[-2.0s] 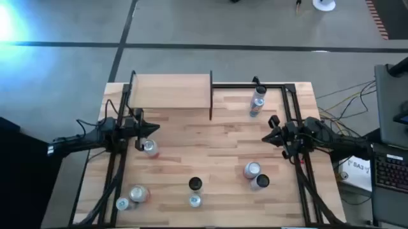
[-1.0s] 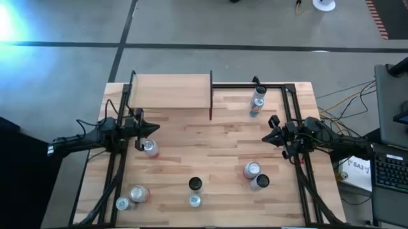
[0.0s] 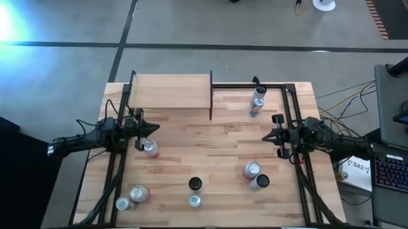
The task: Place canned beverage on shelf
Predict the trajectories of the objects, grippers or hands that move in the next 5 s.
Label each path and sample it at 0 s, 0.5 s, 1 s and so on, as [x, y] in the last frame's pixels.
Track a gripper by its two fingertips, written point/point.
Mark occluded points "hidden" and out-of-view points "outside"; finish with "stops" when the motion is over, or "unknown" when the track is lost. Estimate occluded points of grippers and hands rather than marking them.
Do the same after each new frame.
robot's left gripper: [160, 127]/[160, 127] [160, 127]/[160, 127] [153, 109]/[153, 109] [155, 104]/[155, 104] [163, 103]/[163, 103] [157, 90]/[157, 90] [168, 104]/[168, 104] [173, 103]/[173, 103] [172, 105]/[172, 105] [174, 110]/[174, 110] [173, 106]/[173, 106]
robot's right gripper: [259, 141]/[259, 141] [263, 131]/[263, 131] [267, 105]/[267, 105] [266, 104]/[266, 104] [258, 108]/[258, 108] [258, 107]/[260, 107] [265, 105]/[270, 103] [257, 95]/[267, 92] [257, 90]/[266, 82] [256, 93]/[264, 86] [257, 91]/[264, 86]

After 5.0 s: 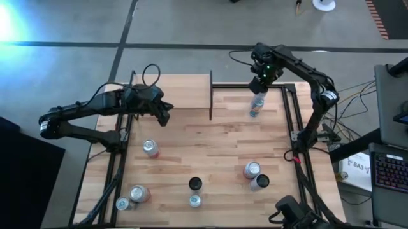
tall pale can with black lid: [258, 97] [258, 97] [258, 97] [258, 97] [258, 94] [254, 85] [236, 82] [228, 78] [207, 71] [202, 74] [201, 76]
robot's left gripper: [173, 106]/[173, 106] [173, 105]/[173, 105] [173, 105]/[173, 105] [173, 105]/[173, 105] [173, 105]/[173, 105] [173, 96]/[174, 97] [173, 89]/[177, 95] [191, 85]/[196, 94] [190, 72]/[195, 82] [197, 75]/[201, 86] [201, 67]/[207, 81]
robot's right gripper: [257, 91]/[264, 86] [258, 90]/[265, 85] [258, 92]/[266, 84] [261, 96]/[266, 87] [259, 91]/[265, 86] [256, 80]/[264, 77] [235, 75]/[243, 73] [232, 74]/[240, 73] [215, 69]/[221, 68] [210, 73]/[216, 72] [209, 75]/[215, 74]

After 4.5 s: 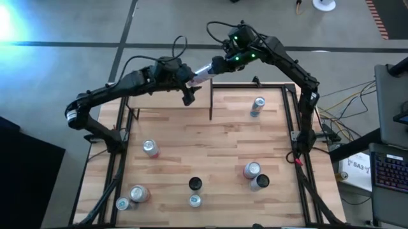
robot's left gripper: [197, 75]/[201, 86] [201, 67]/[207, 81] [208, 68]/[213, 79] [209, 70]/[212, 78] [208, 66]/[210, 74] [206, 65]/[207, 72] [205, 61]/[207, 68] [205, 62]/[206, 70] [203, 59]/[204, 68] [189, 54]/[192, 64] [181, 66]/[185, 74]
robot's right gripper: [210, 73]/[216, 72] [209, 75]/[215, 74] [210, 75]/[216, 73] [211, 75]/[217, 73] [230, 64]/[240, 57] [245, 61]/[257, 55] [245, 65]/[256, 59] [247, 66]/[259, 59] [247, 66]/[259, 59] [247, 69]/[259, 61] [232, 74]/[240, 66]

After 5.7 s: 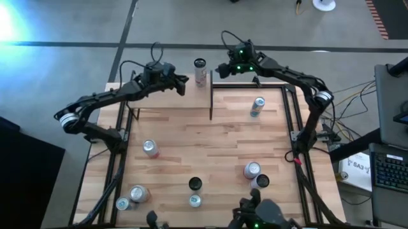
robot's left gripper: [188, 78]/[189, 79] [195, 80]/[195, 80] [196, 77]/[196, 77] [193, 74]/[193, 74] [193, 75]/[193, 75] [186, 73]/[187, 73] [179, 73]/[180, 75] [185, 89]/[186, 90] [184, 98]/[185, 101] [196, 131]/[196, 135] [201, 150]/[201, 154]
robot's right gripper: [215, 70]/[219, 68] [212, 68]/[213, 68] [207, 73]/[207, 73] [205, 78]/[205, 78] [207, 76]/[207, 76] [214, 73]/[214, 73] [243, 92]/[243, 92] [241, 105]/[241, 105] [238, 131]/[238, 131] [248, 160]/[248, 159] [257, 182]/[264, 170]

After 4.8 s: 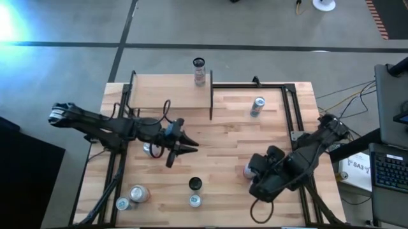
tall pale can with black lid: hidden [259, 183] [259, 183] [260, 183] [260, 183] [258, 183] [240, 171] [221, 160] [218, 157] [218, 157] [222, 156]
robot's left gripper: [199, 146]/[199, 150] [207, 153]/[206, 159] [205, 149]/[204, 158] [203, 149]/[202, 159] [203, 150]/[202, 159] [205, 147]/[204, 157] [212, 145]/[209, 161] [221, 152]/[218, 168] [226, 152]/[224, 167] [228, 151]/[225, 165] [224, 149]/[224, 151]
robot's right gripper: [254, 178]/[258, 169] [262, 182]/[270, 169] [260, 186]/[268, 174] [260, 188]/[267, 175] [261, 186]/[267, 176] [261, 184]/[268, 174] [235, 165]/[242, 156] [223, 161]/[229, 151] [222, 160]/[228, 149] [222, 162]/[227, 150] [224, 156]/[230, 143]

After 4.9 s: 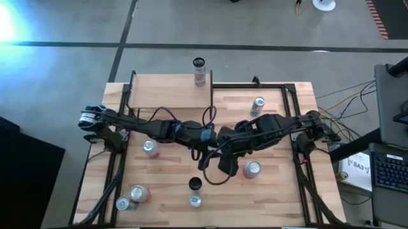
tall pale can with black lid: [219, 155] [231, 158] [229, 160] [228, 161] [226, 162] [225, 156] [223, 150] [224, 148] [225, 145] [218, 125] [205, 92]
robot's left gripper: [226, 150]/[226, 155] [213, 141]/[213, 145] [203, 135]/[203, 145] [201, 135]/[202, 146] [199, 135]/[201, 145] [202, 136]/[202, 147] [220, 142]/[218, 155] [233, 147]/[232, 157] [233, 145]/[232, 153] [220, 123]/[220, 131] [203, 82]/[205, 89]
robot's right gripper: [222, 160]/[228, 147] [227, 153]/[234, 139] [230, 164]/[239, 150] [226, 166]/[235, 152] [230, 163]/[235, 155] [229, 160]/[233, 150] [225, 151]/[229, 141] [230, 152]/[235, 142] [231, 150]/[236, 140] [236, 127]/[246, 116] [241, 122]/[252, 111]

